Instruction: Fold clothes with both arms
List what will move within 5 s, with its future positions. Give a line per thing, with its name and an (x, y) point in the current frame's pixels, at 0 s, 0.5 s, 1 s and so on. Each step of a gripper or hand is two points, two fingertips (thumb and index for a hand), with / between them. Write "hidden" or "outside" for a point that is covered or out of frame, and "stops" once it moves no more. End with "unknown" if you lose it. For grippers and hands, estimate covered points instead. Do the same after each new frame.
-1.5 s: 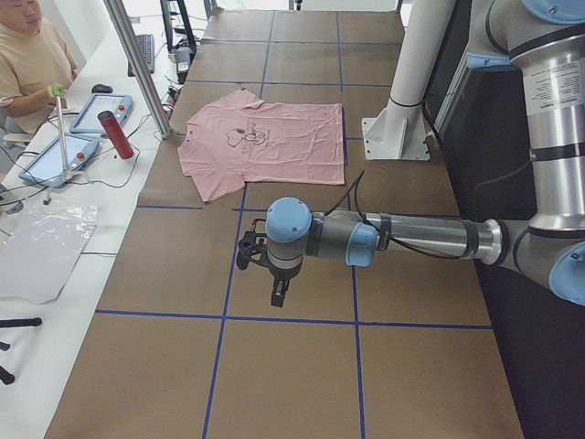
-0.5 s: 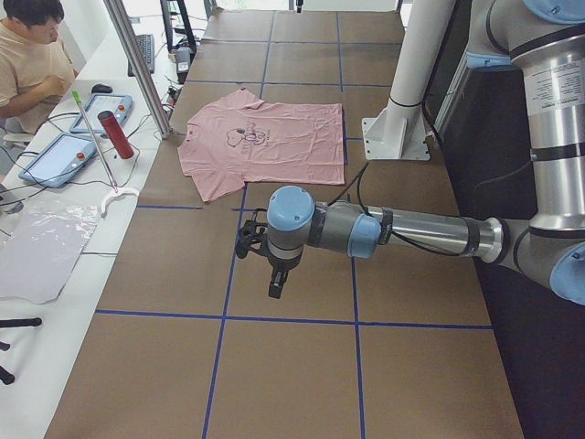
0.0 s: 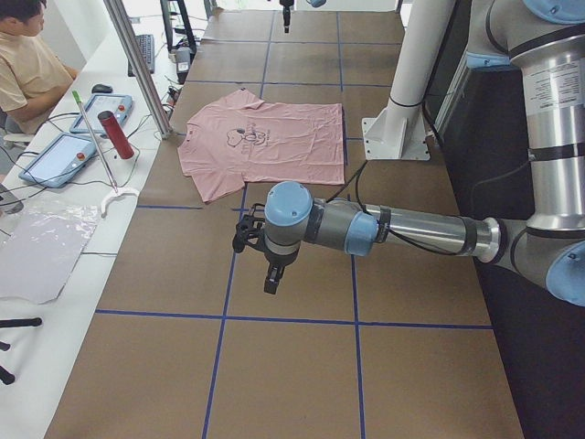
hand on the left: outside outside outside (67, 74)/(72, 80) (67, 73)/(73, 79) (66, 75)/(72, 81) (64, 77)/(69, 84) (59, 76)/(64, 82) (40, 57)/(48, 62) (27, 42)/(36, 47) (26, 37)/(33, 42)
robot's left gripper: (273, 288)/(283, 257) (271, 285)/(282, 255) (270, 284)/(282, 254) (270, 284)/(282, 254) (270, 283)/(281, 253) (269, 283)/(281, 253) (269, 282)/(281, 252) (269, 282)/(281, 252) (269, 281)/(281, 251) (269, 277)/(281, 247) (262, 265)/(273, 235)
robot's right gripper: (288, 34)/(287, 28) (269, 65)/(272, 57) (255, 86)/(261, 78) (246, 92)/(251, 85) (242, 93)/(247, 87) (241, 93)/(246, 88) (242, 93)/(246, 89) (243, 92)/(244, 91) (237, 95)/(238, 95) (233, 110)/(234, 110) (230, 118)/(235, 111)

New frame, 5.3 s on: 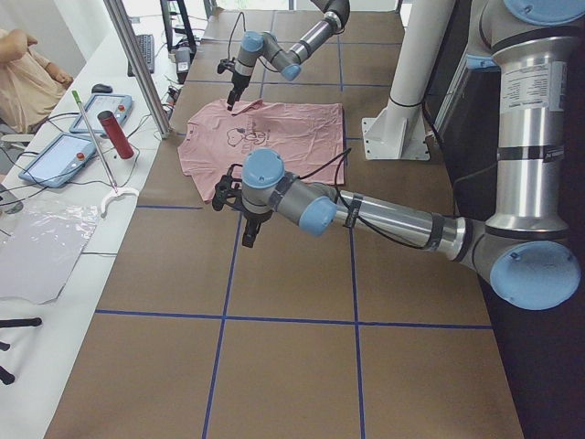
hand on the left: (25, 34)/(32, 39) (20, 32)/(28, 38) (21, 33)/(29, 38) (23, 34)/(31, 39) (23, 35)/(31, 40) (24, 36)/(32, 40) (22, 32)/(31, 37) (46, 54)/(56, 63) (64, 73)/(71, 79) (67, 79)/(74, 82) (66, 78)/(72, 83)
robot's left gripper: (251, 243)/(261, 215) (236, 205)/(242, 182) (215, 201)/(220, 181) (207, 204)/(211, 188) (206, 204)/(209, 191) (204, 203)/(207, 195) (204, 204)/(206, 196) (204, 190)/(204, 189) (215, 162)/(215, 161) (208, 152)/(208, 152) (218, 156)/(219, 146)
robot's right gripper: (231, 113)/(238, 104) (248, 81)/(254, 76) (264, 62)/(269, 58) (267, 60)/(272, 56) (267, 61)/(272, 57) (267, 62)/(272, 58) (267, 63)/(272, 58) (267, 63)/(271, 59) (267, 64)/(271, 59) (266, 65)/(271, 60) (269, 72)/(273, 66)

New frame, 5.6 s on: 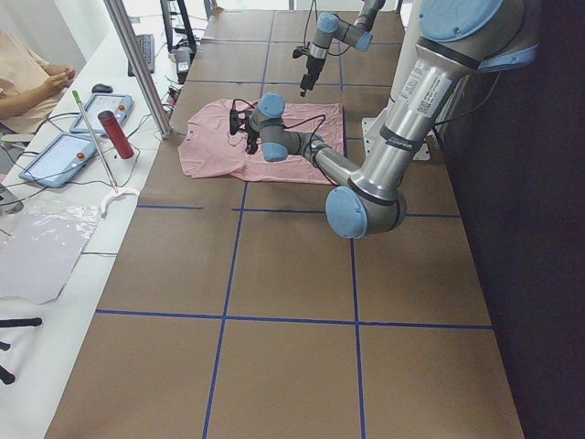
robot's left gripper: (246, 151)/(246, 130) (254, 152)/(253, 130) (256, 153)/(255, 132) (256, 153)/(255, 132) (256, 152)/(255, 131) (270, 151)/(267, 130) (311, 168)/(304, 148) (335, 185)/(326, 167) (339, 189)/(331, 174) (338, 185)/(335, 179) (341, 186)/(337, 178)
robot's right gripper: (300, 97)/(307, 91) (334, 107)/(341, 100) (336, 112)/(342, 105) (335, 112)/(342, 105) (337, 110)/(339, 108) (339, 107)/(339, 107) stops

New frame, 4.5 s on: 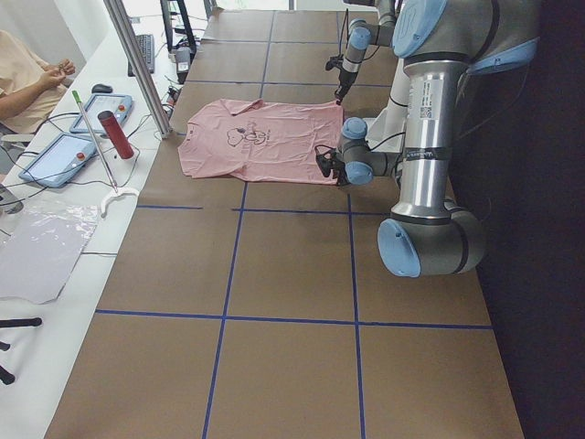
pink T-shirt: (261, 142) (262, 141) (263, 140) (265, 140) (268, 140) (270, 140) (264, 140) (257, 141) (250, 141) stops
robot's left gripper: (338, 185)/(335, 179) (341, 186)/(337, 178) (341, 181)/(340, 179) (354, 169)/(354, 169) (370, 153)/(370, 153) (334, 144)/(334, 144) (289, 153)/(289, 153) (248, 163)/(248, 163) (228, 169)/(228, 169) (220, 176)/(220, 176) (219, 177)/(219, 177)
robot's right gripper: (339, 105)/(339, 105) (339, 106)/(339, 105) (339, 106)/(339, 105) (340, 99)/(340, 99) (345, 82)/(345, 82) (306, 89)/(307, 89) (268, 89)/(268, 89) (240, 92)/(241, 92) (233, 98)/(233, 98) (231, 100)/(231, 100) (230, 102)/(230, 102)

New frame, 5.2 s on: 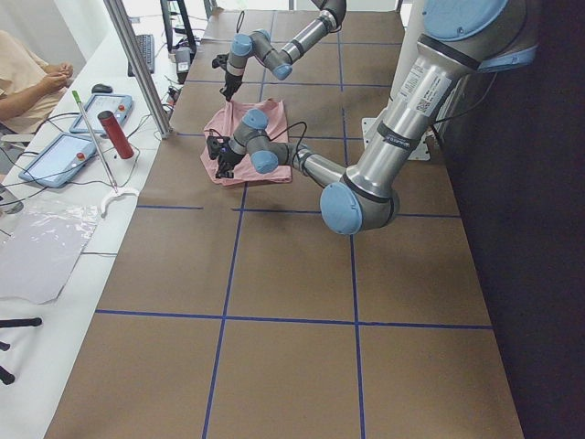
pink T-shirt: (248, 143) (248, 143) (248, 143) (248, 144) (248, 144) (248, 144) (248, 144) (248, 144) (266, 136) (286, 128) (303, 122)
robot's left gripper: (218, 178)/(218, 177) (219, 178)/(219, 177) (220, 180)/(219, 172) (229, 170)/(227, 156) (233, 166)/(231, 152) (233, 165)/(231, 151) (233, 165)/(231, 151) (233, 165)/(231, 151) (233, 165)/(231, 151) (235, 159)/(232, 145) (253, 148)/(249, 133)
robot's right gripper: (229, 102)/(230, 102) (231, 105)/(231, 105) (227, 106)/(234, 101) (240, 96)/(251, 89) (270, 99)/(280, 94) (277, 104)/(287, 99) (279, 106)/(288, 101) (282, 106)/(284, 105) (286, 102)/(286, 102) (322, 90)/(323, 90) (359, 92)/(360, 92)

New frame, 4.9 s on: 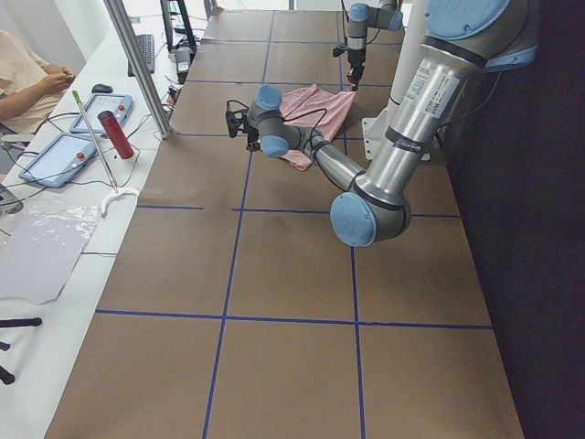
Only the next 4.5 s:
pink T-shirt: (303, 122) (306, 122) (309, 122) (310, 123) (310, 123) (310, 123) (310, 123) (305, 125) (299, 129) (290, 133)
hand on the left: (65, 74)/(72, 80) (53, 62)/(60, 69) (42, 50)/(48, 57) (36, 45)/(36, 47) (31, 43)/(25, 41) (22, 38)/(17, 36) (24, 42)/(20, 39) stops
hand on the right: (65, 70)/(73, 78) (60, 78)/(68, 86) (56, 86)/(63, 93) (53, 90)/(58, 98) (42, 96)/(47, 104) (19, 108)/(25, 115) stops
robot's left gripper: (248, 149)/(245, 135) (272, 142)/(268, 124) (303, 149)/(295, 131) (317, 161)/(309, 147) (318, 167)/(310, 154) (316, 168)/(309, 157) (315, 169)/(309, 159) (307, 163)/(307, 163) (278, 161)/(278, 160) (231, 155)/(231, 155)
robot's right gripper: (354, 92)/(354, 92) (364, 92)/(366, 90) (331, 75)/(341, 72) (314, 70)/(325, 67) (312, 73)/(323, 70) (312, 74)/(323, 71) stops

